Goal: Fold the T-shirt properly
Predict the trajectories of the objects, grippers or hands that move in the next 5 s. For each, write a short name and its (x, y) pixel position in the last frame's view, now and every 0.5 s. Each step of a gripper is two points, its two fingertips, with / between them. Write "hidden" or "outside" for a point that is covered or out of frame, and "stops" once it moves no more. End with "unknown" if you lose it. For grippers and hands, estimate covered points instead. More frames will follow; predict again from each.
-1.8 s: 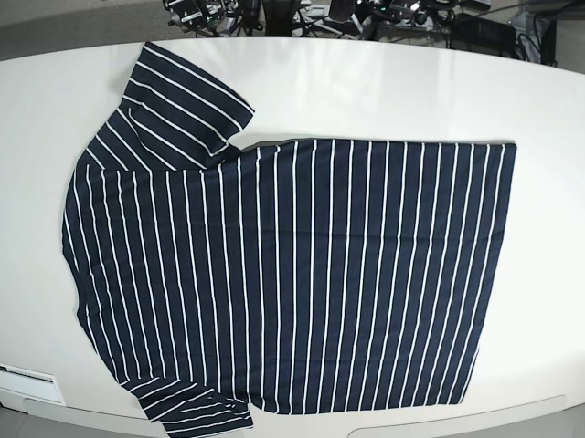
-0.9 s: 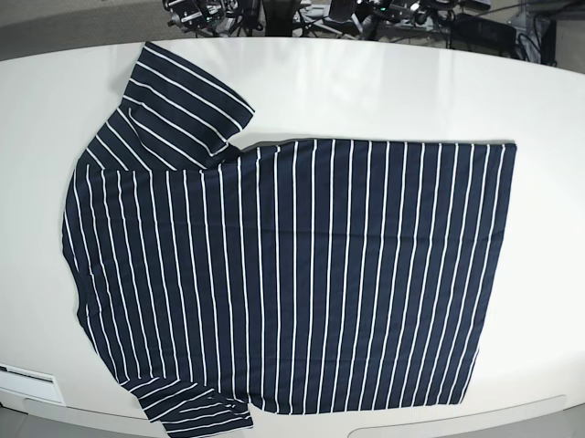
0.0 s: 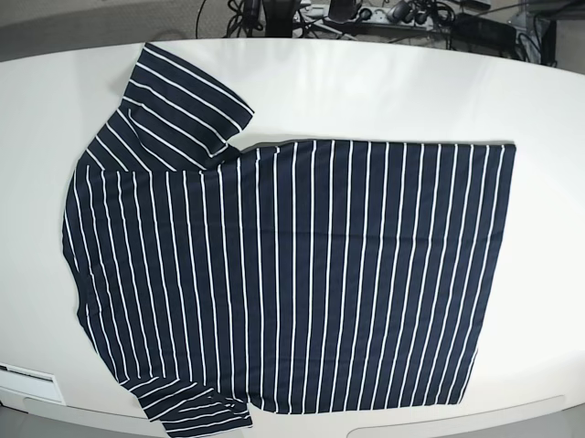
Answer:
navy T-shirt with white stripes: (271, 262) (271, 262) (271, 262) (271, 262) (271, 263) (271, 266) (271, 266) (271, 266) (271, 266) (271, 266) (268, 243)
robot's left gripper: outside (456, 16)/(455, 16) (498, 130)/(497, 129) (484, 137)/(480, 106) (483, 157)/(480, 129) (479, 153)/(478, 151) (479, 153)/(478, 151) (479, 154)/(479, 152) (479, 154)/(479, 152) (479, 159)/(479, 157) (489, 160)/(489, 159)
robot's right gripper: outside outside (198, 61)/(197, 62) (197, 85)/(195, 87) (188, 103)/(186, 105) (189, 102)/(161, 123) (174, 110)/(172, 111) (182, 99)/(172, 106) (196, 78)/(168, 99) (153, 110)/(150, 111) (116, 88)/(113, 90)

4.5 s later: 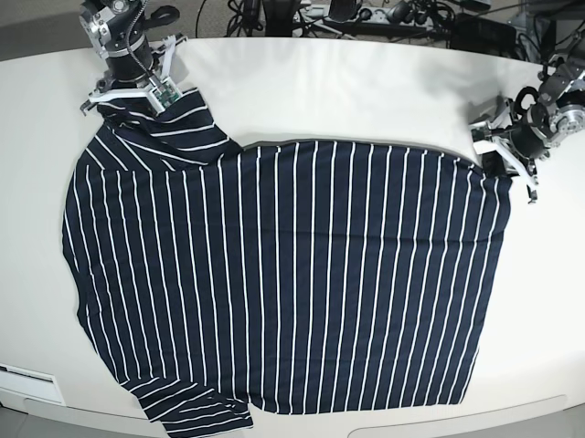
navy T-shirt with white stripes: (271, 266) (268, 243) (264, 219) (261, 206) (261, 234) (261, 258) stops
robot's left gripper: (479, 159)/(479, 157) (489, 160)/(489, 159) (481, 95)/(481, 93) (475, 72)/(476, 70) (472, 175)/(472, 174) (495, 204)/(494, 202) (487, 199)/(486, 198) (486, 199)/(485, 198) (529, 264)/(509, 250) (491, 232)/(491, 232) (483, 202)/(483, 202)
robot's right gripper: (153, 110)/(150, 111) (116, 88)/(113, 90) (105, 39)/(102, 41) (99, 15)/(97, 17) (99, 127)/(96, 129) (96, 212)/(93, 214) (115, 251)/(113, 254) (113, 281)/(110, 283) (95, 282)/(66, 296) (137, 200)/(135, 201) (113, 197)/(112, 197)

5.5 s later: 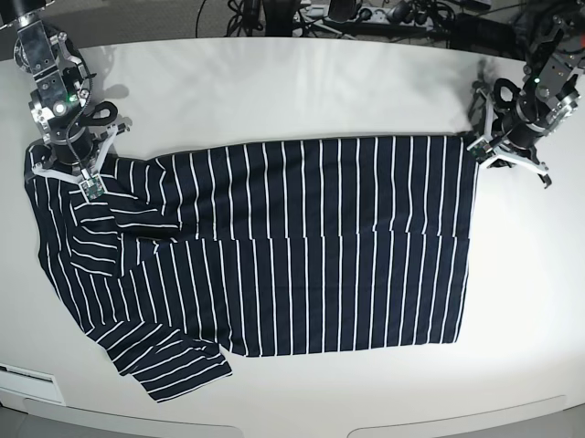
navy T-shirt with white stripes: (248, 253) (250, 250) (251, 248) (258, 243) (261, 228) (256, 200) (253, 172) (257, 165) stops
robot's left gripper: (476, 153)/(476, 153) (468, 219)/(468, 218) (426, 197)/(426, 196) (453, 173)/(453, 173) (453, 150)/(453, 149) (458, 131)/(458, 131) (462, 100)/(462, 100) (476, 119)/(476, 118) (503, 223)/(503, 223) (526, 267)/(510, 270) (458, 275)/(443, 280)
robot's right gripper: (103, 165)/(102, 166) (118, 155)/(117, 156) (123, 157)/(122, 158) (121, 156)/(119, 156) (117, 145)/(116, 146) (112, 101)/(111, 102) (93, 67)/(92, 67) (87, 96)/(75, 104) (76, 132)/(62, 139) stops

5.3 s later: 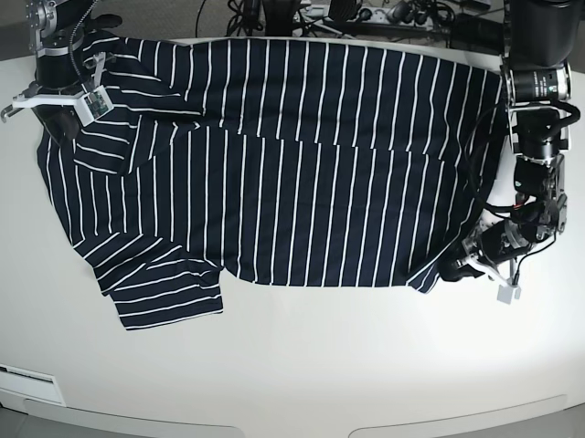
robot's left gripper: (440, 274)/(439, 274) (481, 272)/(480, 272) (500, 286)/(482, 291) (477, 284)/(458, 290) (455, 270)/(444, 275) (449, 269)/(449, 269) stops
robot's right gripper: (75, 136)/(62, 144) (81, 172)/(67, 179) (86, 171)/(71, 178) (80, 172)/(66, 179) (78, 172)/(64, 179) (91, 246)/(61, 256) (109, 309)/(88, 308) (125, 291)/(110, 288) (118, 293)/(117, 293) (124, 295)/(116, 293) (126, 291)/(108, 290)

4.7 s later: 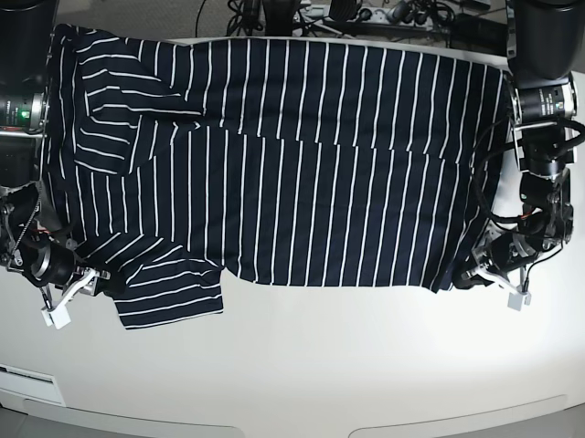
navy T-shirt with white stripes: (261, 166) (261, 166) (260, 167) (262, 169) (266, 166) (266, 156) (267, 144) (267, 135) (267, 128) stops
robot's left gripper: (448, 267)/(447, 267) (447, 267)/(447, 267) (447, 267)/(447, 267) (447, 281)/(446, 281) (463, 264)/(463, 264) (482, 248)/(481, 247) (510, 229)/(509, 229) (533, 202)/(532, 202) (550, 196)/(549, 195) (537, 171)/(537, 171) (530, 143)/(530, 142)
robot's right gripper: (128, 296)/(112, 294) (126, 288)/(125, 288) (115, 310)/(114, 310) (97, 276)/(96, 276) (87, 243)/(87, 243) (88, 264)/(87, 265) (68, 220)/(67, 221) (71, 203)/(69, 205) (55, 176)/(54, 177) (72, 155)/(71, 156) (72, 152)/(71, 153)

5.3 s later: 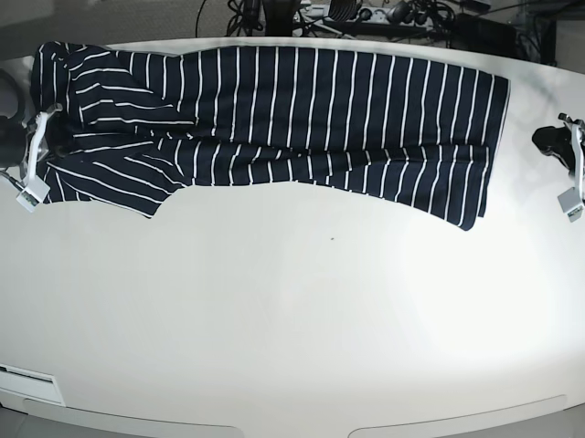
robot's left gripper: (530, 142)/(530, 141) (528, 214)/(509, 201) (473, 191)/(458, 179) (501, 230)/(483, 221) (481, 209)/(469, 195) (473, 171)/(461, 157) stops
robot's right gripper: (78, 150)/(77, 152) (85, 145)/(68, 160) (87, 152)/(70, 167) (87, 153)/(70, 168) (88, 153)/(71, 168) (75, 155)/(56, 169) (90, 184)/(70, 196) (89, 186)/(63, 196) (90, 198)/(87, 199) (144, 147)/(142, 150) (105, 112)/(103, 114)

